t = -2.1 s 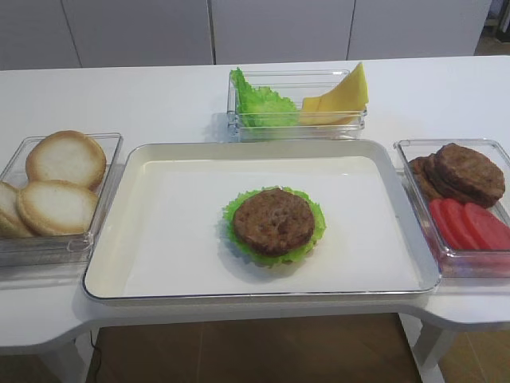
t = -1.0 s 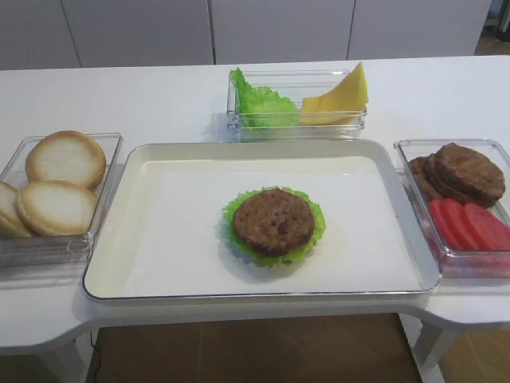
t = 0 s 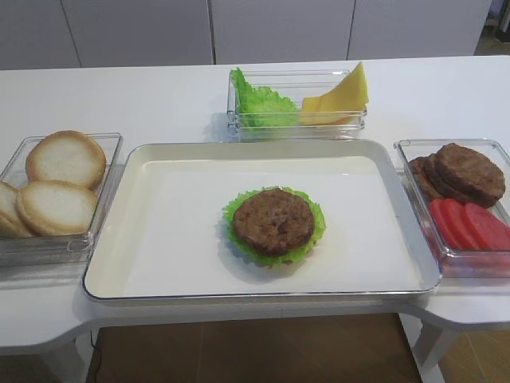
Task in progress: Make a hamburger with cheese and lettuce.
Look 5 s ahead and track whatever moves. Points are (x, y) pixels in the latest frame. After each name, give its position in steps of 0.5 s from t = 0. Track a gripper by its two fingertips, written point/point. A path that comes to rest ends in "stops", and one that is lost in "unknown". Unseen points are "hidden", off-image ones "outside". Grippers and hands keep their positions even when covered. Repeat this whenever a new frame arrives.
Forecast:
yellow cheese slice: (341, 99) (341, 99) (341, 99) (341, 99) (341, 99) (342, 99) (343, 98) (345, 95) (347, 91) (348, 81) (349, 72)
robot's right gripper: outside outside (446, 62)/(469, 70) (388, 44)/(407, 50) (359, 76)/(375, 82) (361, 80)/(364, 80) (361, 85)/(362, 85) (360, 80)/(360, 80) (359, 66)/(360, 66) (353, 51)/(353, 51) (354, 40)/(354, 40)

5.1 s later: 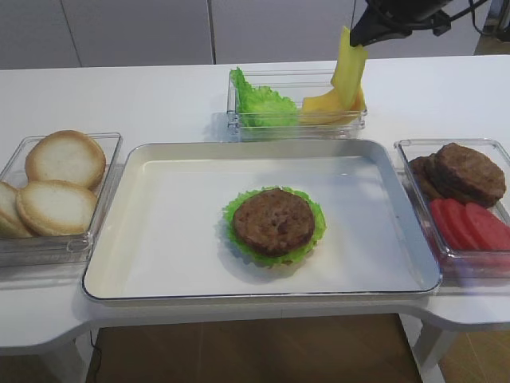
yellow cheese slice: (349, 69) (348, 70) (346, 71) (345, 67) (343, 63) (342, 54) (343, 42) (343, 30) (329, 30) (311, 32) (294, 34)
robot's right gripper: (354, 40)/(354, 40) (353, 40)/(354, 40) (347, 41)/(347, 41) (348, 30)/(349, 30) (346, 30)/(346, 30) (340, 25)/(340, 26) (341, 11)/(341, 11) outside outside outside outside

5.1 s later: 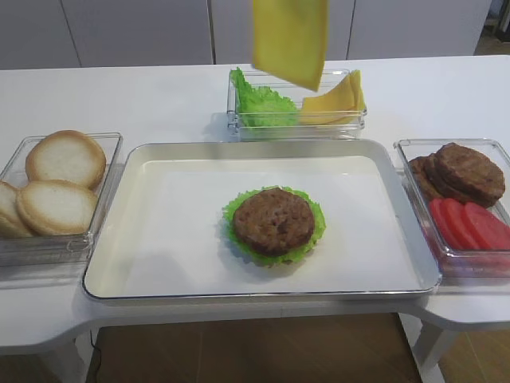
yellow cheese slice: (289, 34) (298, 93) (310, 152) (297, 157) (289, 157) (283, 169) (275, 188) (247, 207) (253, 213) (265, 216) (262, 217)
robot's right gripper: outside (299, 50)/(300, 51) (303, 104)/(303, 104) (288, 104)/(288, 104) (281, 106)/(281, 106) (274, 121)/(275, 121) (267, 144)/(268, 144) (240, 159)/(240, 159) (238, 167)/(239, 168) (255, 176)/(255, 176) (248, 173)/(248, 173)

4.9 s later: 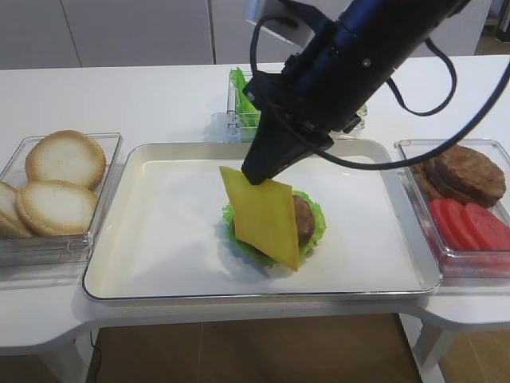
yellow cheese slice: (262, 216) (260, 219) (260, 221) (262, 221) (261, 213) (268, 209) (273, 204) (275, 205) (277, 207) (277, 209) (276, 212)
robot's right gripper: (251, 174)/(251, 174) (248, 173)/(248, 173) (249, 181)/(249, 181) (254, 180)/(255, 180) (259, 171)/(259, 171) (273, 167)/(274, 167) (278, 161)/(278, 161) (280, 165)/(280, 165) (285, 172)/(286, 172) (294, 175)/(294, 175) (274, 179)/(274, 179)

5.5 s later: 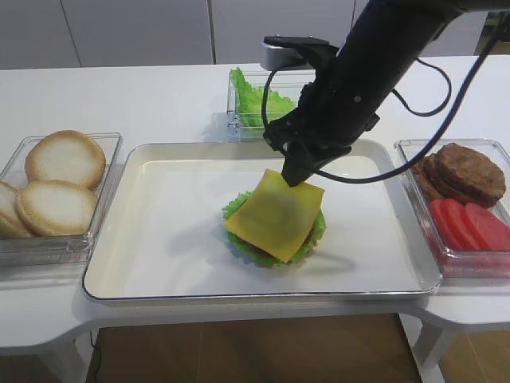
robot's right gripper: (290, 179)/(290, 179) (288, 182)/(288, 182) (287, 184)/(287, 184) (273, 187)/(299, 180) (291, 151)/(320, 142) (419, 111)/(454, 112) outside outside outside outside outside

